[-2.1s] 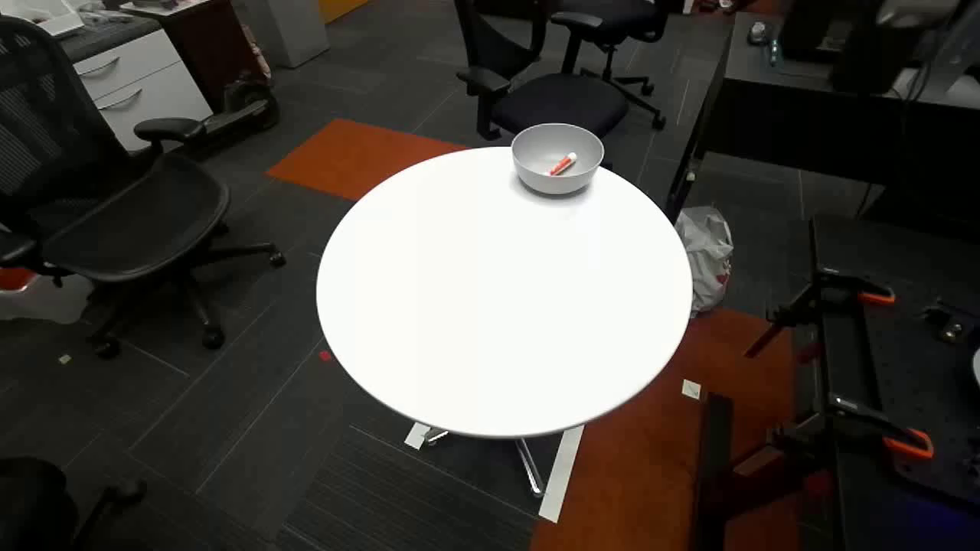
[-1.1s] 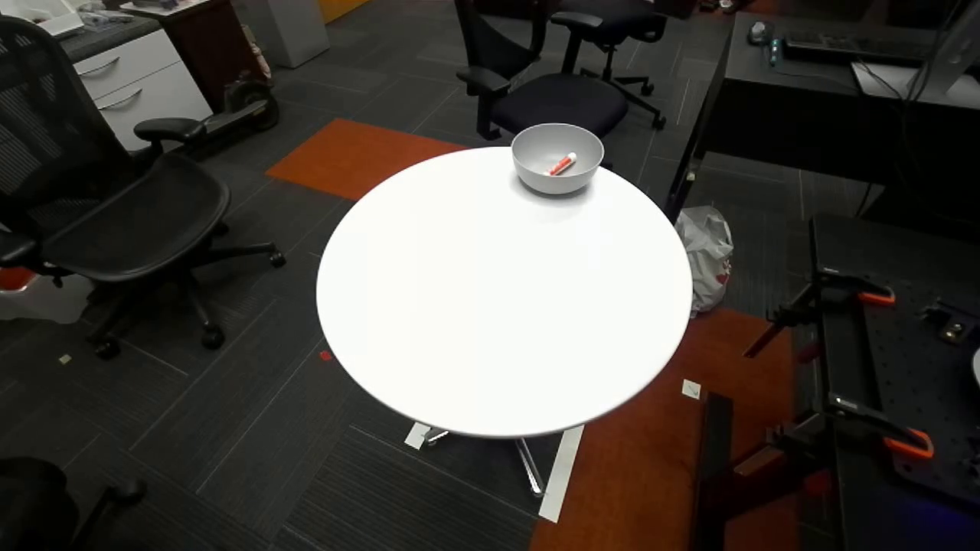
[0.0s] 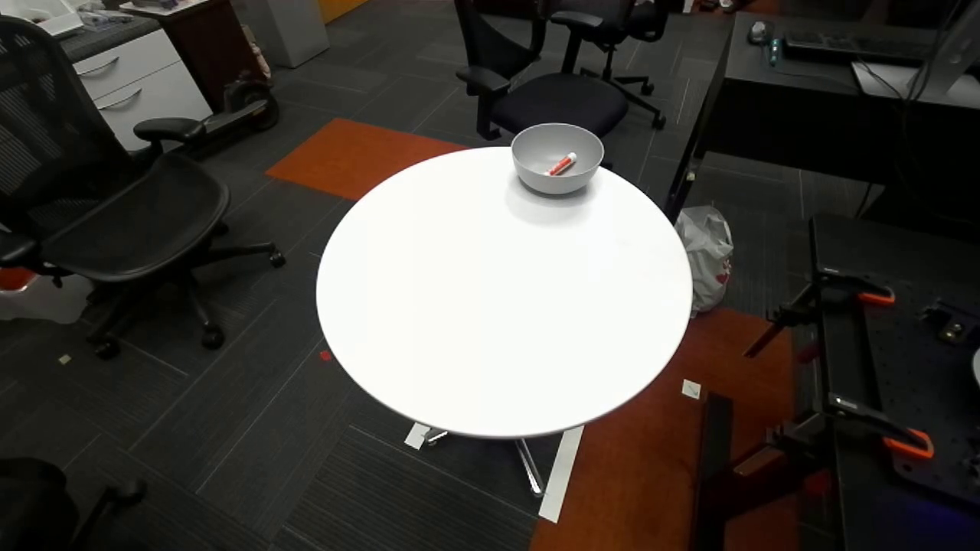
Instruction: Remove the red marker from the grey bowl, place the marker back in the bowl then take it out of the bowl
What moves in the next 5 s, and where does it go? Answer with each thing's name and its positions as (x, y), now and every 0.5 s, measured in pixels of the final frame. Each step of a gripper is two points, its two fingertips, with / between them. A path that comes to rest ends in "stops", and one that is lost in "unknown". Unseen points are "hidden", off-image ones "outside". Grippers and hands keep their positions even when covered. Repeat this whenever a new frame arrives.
gripper: (614, 23)/(542, 13) (620, 66)/(555, 51) (614, 70)/(551, 53) (612, 76)/(556, 59) (600, 102)/(554, 90) (594, 132)/(555, 118) (587, 143)/(551, 126) (584, 154)/(550, 138) (579, 161)/(545, 145) (580, 173)/(547, 157) (575, 182)/(551, 170)

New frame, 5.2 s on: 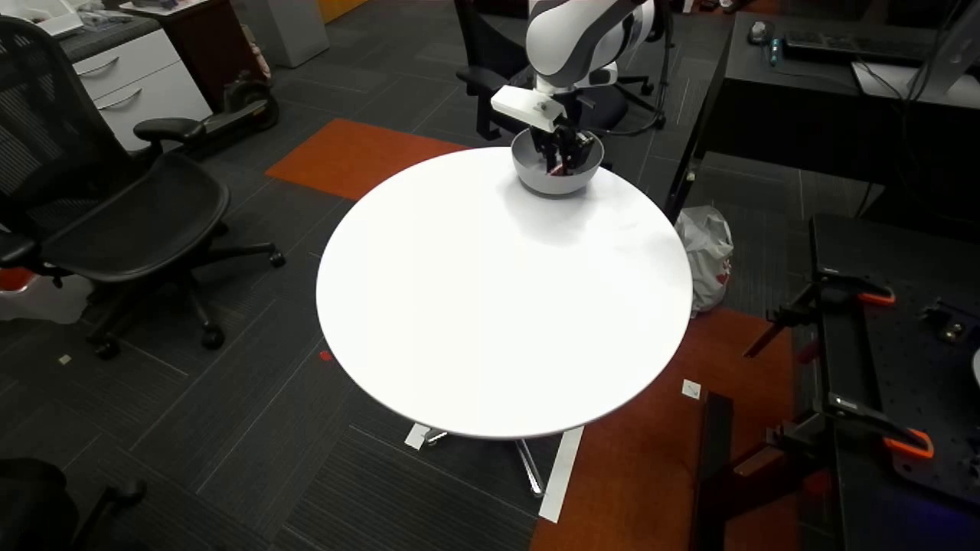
red marker: (562, 165) (558, 147) (553, 128) (544, 124) (526, 186) (533, 250) stops
gripper: (569, 181)/(553, 173) (563, 177)/(556, 174) (563, 137)/(555, 133) (558, 120)/(549, 116) (531, 189)/(519, 186) (544, 254)/(531, 255) (544, 257)/(534, 262) (536, 249)/(527, 255) (541, 238)/(517, 252) (548, 223)/(504, 248) (546, 224)/(501, 246)

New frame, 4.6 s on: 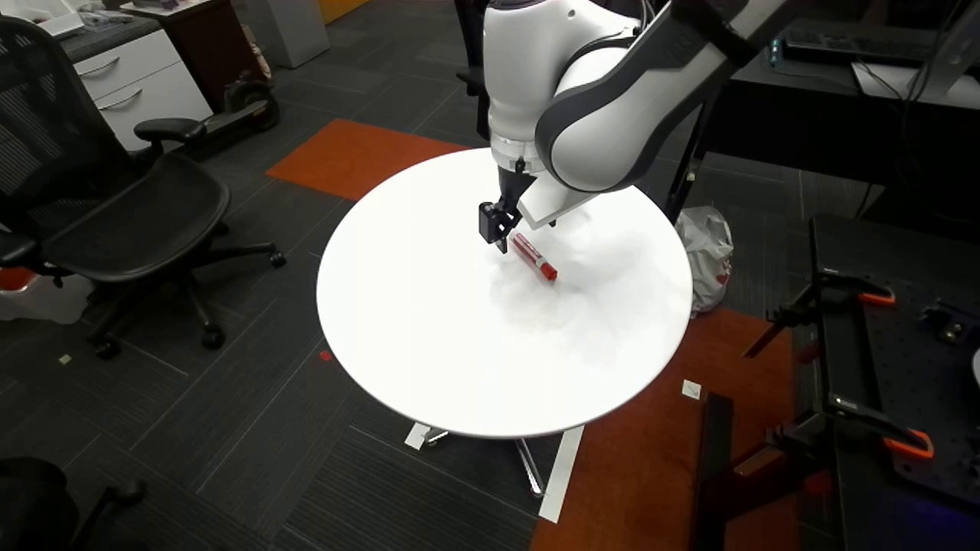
red marker: (533, 256) (533, 256) (533, 256) (532, 255) (532, 253) (532, 243) (538, 193) (543, 144) (556, 113) (569, 112) (559, 134)
gripper: (548, 223)/(504, 247) (546, 224)/(501, 245) (551, 229)/(504, 249) (553, 236)/(509, 255) (538, 246)/(519, 254) (530, 240)/(520, 244) (516, 192)/(505, 194) (529, 122)/(517, 122) (560, 108)/(549, 110) (568, 102)/(559, 106) (560, 122)/(552, 127)

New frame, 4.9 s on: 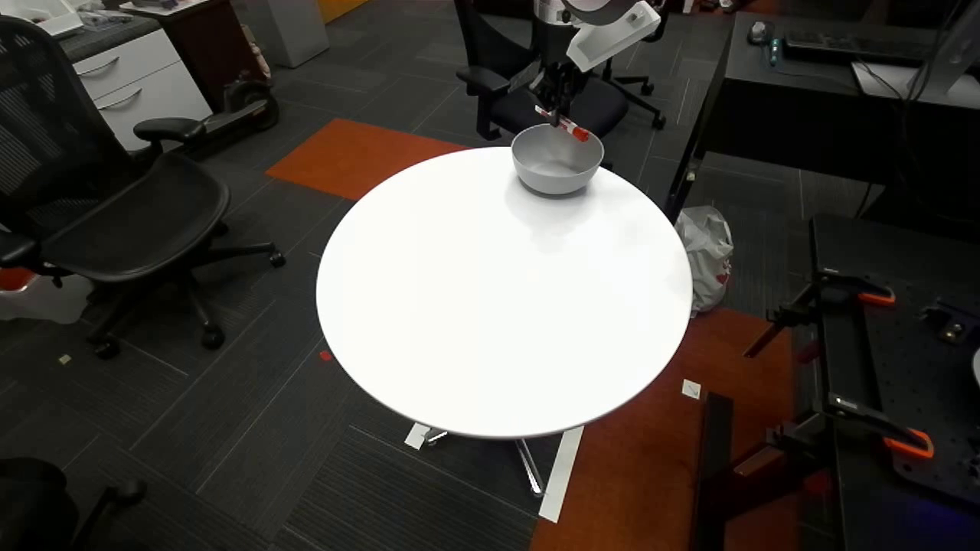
red marker: (562, 124) (549, 163) (548, 165) (548, 165) (548, 165) (548, 165) (548, 166) (547, 166) (547, 167) (548, 150) (549, 134)
gripper: (562, 117)/(554, 122) (562, 123)/(547, 134) (567, 114)/(539, 135) (570, 112)/(537, 137) (568, 120)/(537, 145) (565, 128)/(534, 153) (555, 148)/(538, 161) (546, 161)/(536, 168) (542, 163)/(535, 168) (537, 140)/(531, 145) (533, 120)/(527, 126)

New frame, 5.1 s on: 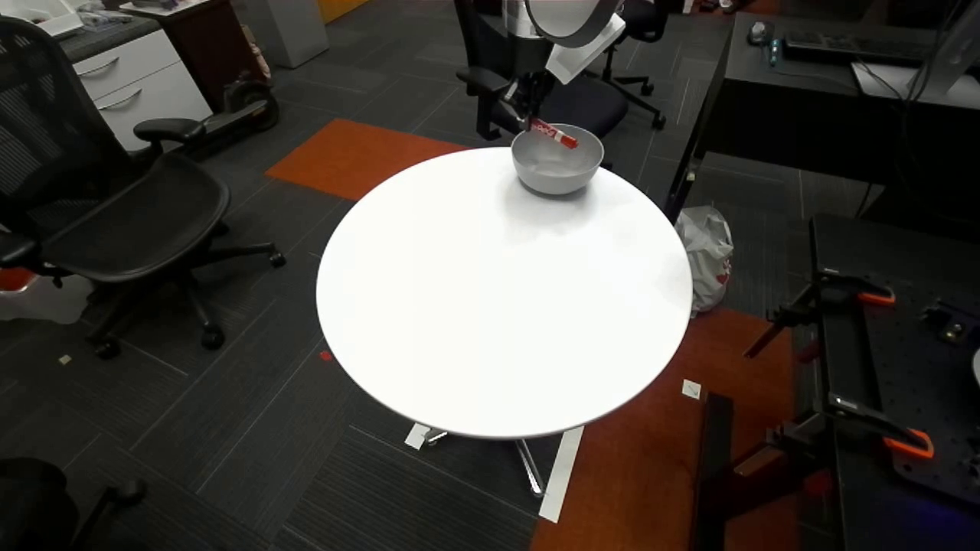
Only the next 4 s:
red marker: (550, 132) (531, 162) (523, 197) (521, 222) (517, 233) (512, 241) (510, 253) stops
gripper: (532, 120)/(526, 126) (511, 150)/(506, 159) (493, 200)/(493, 211) (495, 225)/(498, 234) (492, 238)/(495, 247) (484, 240)/(489, 252) (479, 228)/(494, 261) (475, 219)/(492, 257) (469, 198)/(485, 238)

